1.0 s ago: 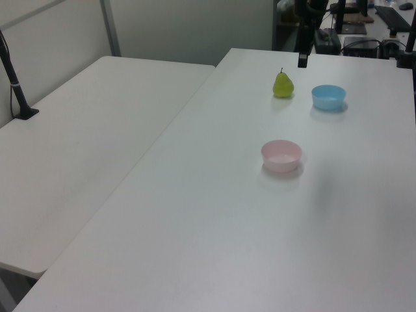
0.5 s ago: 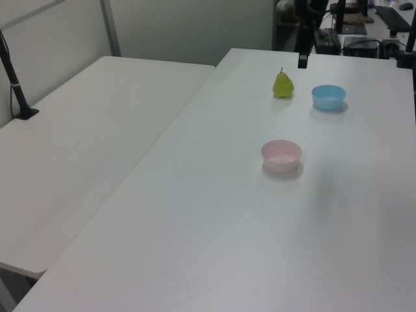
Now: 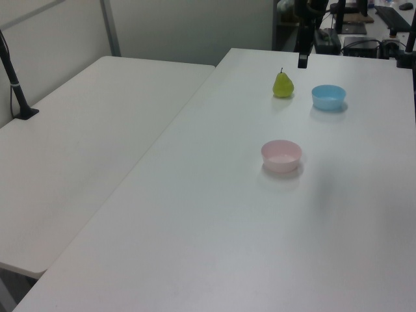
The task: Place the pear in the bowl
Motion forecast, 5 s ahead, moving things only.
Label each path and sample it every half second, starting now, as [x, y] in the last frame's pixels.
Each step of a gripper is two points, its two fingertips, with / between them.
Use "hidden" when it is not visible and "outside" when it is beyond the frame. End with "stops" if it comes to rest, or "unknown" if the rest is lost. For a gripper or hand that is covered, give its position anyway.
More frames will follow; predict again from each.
green pear: [283, 86] [283, 86] [283, 86] [283, 86] [283, 86] [283, 86] [283, 82] [283, 67] [284, 51] [283, 55] [278, 94]
gripper: [305, 56]/[302, 68] [307, 46]/[310, 57] [302, 44]/[301, 56] [289, 54]/[286, 67] [285, 71]/[281, 85] [285, 79]/[282, 93] [285, 82]/[283, 92] [286, 64]/[284, 74] [288, 48]/[286, 58] [285, 51]/[281, 60] [278, 97]/[275, 108]

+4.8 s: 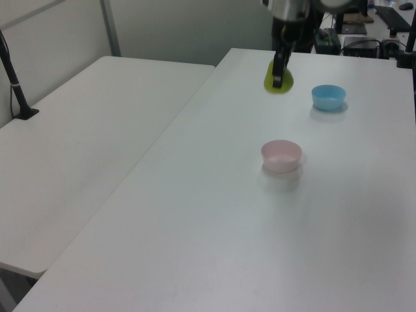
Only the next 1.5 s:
green pear: [278, 78] [278, 121] [276, 145] [280, 155]
gripper: [281, 77]/[277, 87] [279, 119]/[276, 130] [278, 142]/[276, 154] [281, 137]/[275, 153]

